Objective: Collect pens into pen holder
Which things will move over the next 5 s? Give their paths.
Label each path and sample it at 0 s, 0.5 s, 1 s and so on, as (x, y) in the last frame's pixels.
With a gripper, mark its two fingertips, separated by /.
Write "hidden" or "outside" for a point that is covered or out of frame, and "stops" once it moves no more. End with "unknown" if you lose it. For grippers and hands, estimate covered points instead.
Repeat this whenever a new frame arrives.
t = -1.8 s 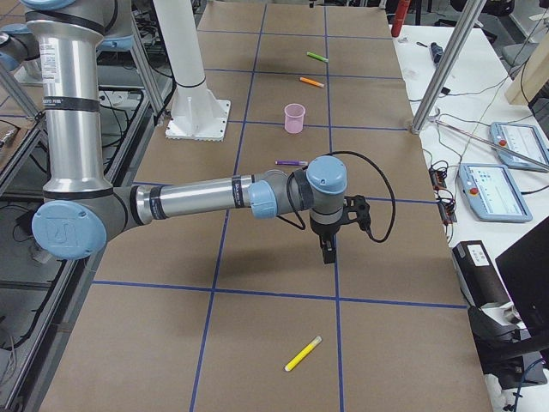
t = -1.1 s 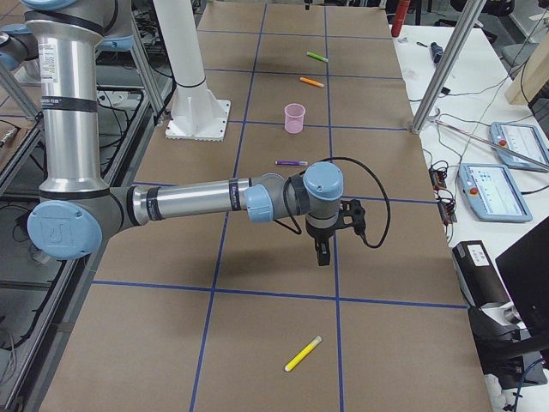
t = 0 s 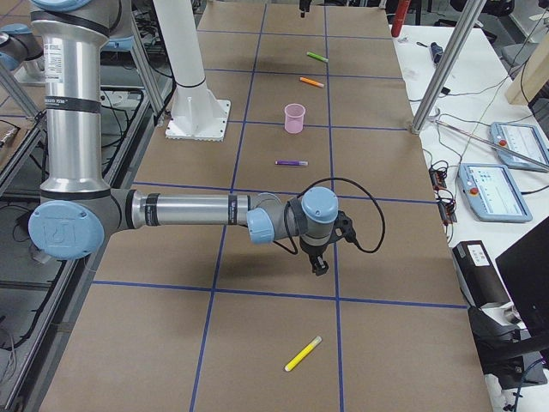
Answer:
yellow pen: (303, 354) (303, 354) (303, 354) (303, 354) (303, 354) (303, 354) (303, 354) (303, 354) (303, 356) (319, 317) (339, 268)
robot's right gripper: (305, 250)/(315, 271) (306, 289)/(321, 308) (309, 317)/(327, 334) (307, 330)/(325, 347) (302, 334)/(318, 350) (301, 338)/(316, 352) (301, 341)/(315, 355) (302, 343)/(315, 356) (305, 348)/(309, 352) (322, 331)/(326, 334) (347, 277)/(351, 281)

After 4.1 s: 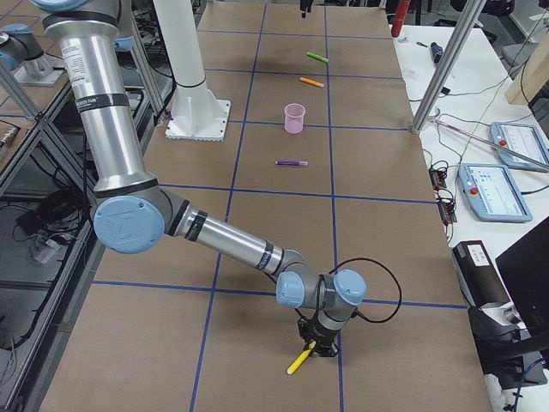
yellow pen: (303, 356) (323, 307) (343, 258) (337, 206) (323, 152) (308, 98) (304, 97) (301, 100) hidden hidden hidden
robot's left gripper: (307, 14)/(302, 19) (308, 13)/(303, 18) (312, 15)/(305, 19) (319, 29)/(314, 32) (326, 37)/(320, 40) (325, 41)/(320, 46) (326, 42)/(320, 47) (326, 43)/(320, 49) (326, 45)/(318, 51) (328, 51)/(320, 56) (324, 53)/(318, 57)
robot's right gripper: (306, 348)/(310, 352) (327, 323)/(331, 327) (351, 263)/(354, 267) (349, 171)/(350, 175) (333, 108)/(334, 112) (310, 92)/(310, 95) (302, 94)/(302, 98) (302, 99)/(302, 103) (301, 86)/(301, 101) (307, 101)/(307, 119) (313, 125)/(314, 143)

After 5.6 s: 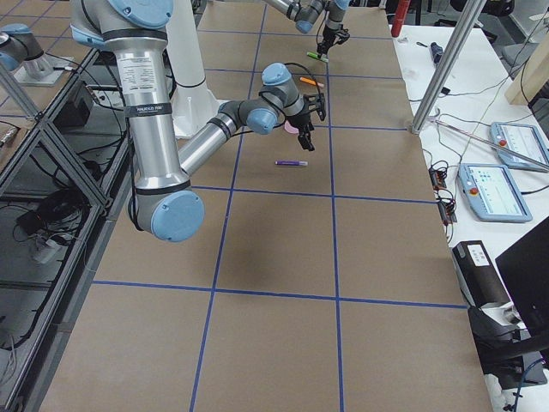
green pen: (317, 57) (317, 57) (317, 57) (318, 56) (318, 62) (315, 81) (313, 98) hidden hidden hidden hidden
robot's left gripper: (323, 55)/(317, 59) (322, 57)/(317, 60) (321, 58)/(317, 61) (320, 58)/(318, 59) (328, 55)/(326, 56) (330, 71)/(328, 72) (322, 95)/(320, 97) (318, 97)/(316, 99) (308, 101)/(305, 102) (306, 102)/(299, 106) (312, 87)/(301, 95)
robot's right gripper: (312, 131)/(312, 150) (311, 133)/(311, 151) (311, 133)/(312, 151) (312, 131)/(313, 149) (315, 131)/(315, 150) (317, 141)/(318, 160) (317, 144)/(318, 163) (317, 146)/(318, 165) (319, 148)/(320, 167) (318, 147)/(320, 166) (313, 150)/(312, 169)

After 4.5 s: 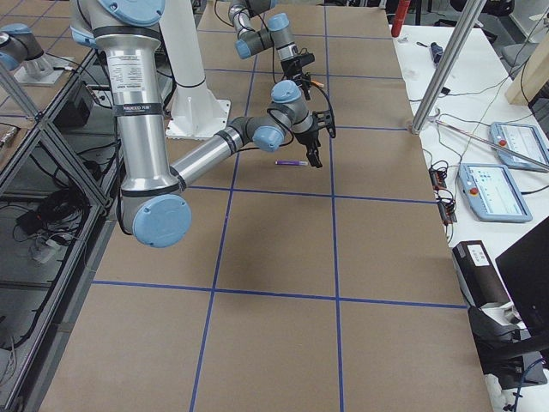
purple pen: (292, 163) (292, 163) (292, 163) (292, 163) (292, 163) (292, 163) (292, 163) (292, 163) (300, 143) (305, 117) (305, 97)
robot's left gripper: (306, 102)/(299, 106) (313, 86)/(301, 94) (322, 63)/(313, 69) (322, 59)/(314, 66) (322, 59)/(313, 66) (321, 59)/(313, 65) (321, 58)/(312, 64) (320, 57)/(312, 64) (320, 58)/(311, 65) (320, 59)/(311, 66) (322, 63)/(313, 70)
robot's right gripper: (318, 147)/(320, 166) (312, 149)/(312, 169) (303, 144)/(302, 163) (294, 150)/(292, 166) (296, 156)/(295, 169) (298, 157)/(298, 167) (296, 158)/(296, 166) (295, 162)/(295, 166) (301, 145)/(301, 148) (309, 111)/(309, 114) (307, 92)/(308, 95)

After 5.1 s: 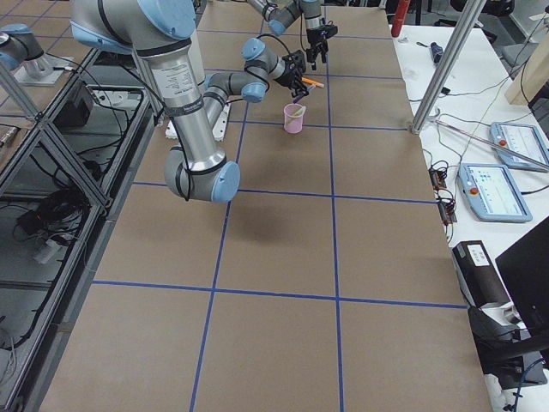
purple pen: (305, 94) (299, 106) (294, 118) hidden hidden hidden hidden hidden hidden hidden hidden
robot's left gripper: (323, 64)/(313, 70) (324, 65)/(314, 72) (323, 64)/(314, 71) (319, 62)/(311, 70) (321, 66)/(312, 75) (322, 77)/(314, 85) (318, 79)/(311, 86) (316, 80)/(310, 86) (315, 82)/(311, 86) (313, 83)/(312, 84) (319, 84)/(317, 85)
robot's right gripper: (307, 91)/(307, 95) (304, 96)/(305, 99) (304, 94)/(305, 104) (302, 102)/(304, 120) (315, 129)/(314, 149) (314, 145)/(311, 166) stops

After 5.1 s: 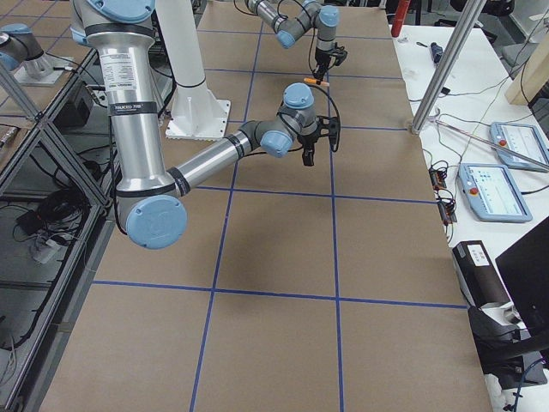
orange pen: (317, 82) (320, 84) hidden hidden hidden hidden hidden hidden (296, 114) stops
robot's left gripper: (319, 84)/(317, 86) (322, 84)/(320, 86) (318, 91)/(315, 93) (309, 97)/(307, 99) (304, 100)/(302, 102) (300, 103)/(297, 105) (300, 101)/(292, 107) (308, 82)/(296, 92) (321, 49)/(314, 57) (315, 21)/(312, 28) (310, 11)/(308, 18)
robot's right gripper: (314, 143)/(311, 164) (314, 143)/(312, 164) (315, 143)/(312, 164) (315, 144)/(312, 165) (315, 144)/(312, 165) (315, 144)/(312, 165) (315, 145)/(313, 166) (321, 152)/(318, 173) (330, 185)/(331, 207) (336, 230)/(341, 257) (330, 264)/(336, 294)

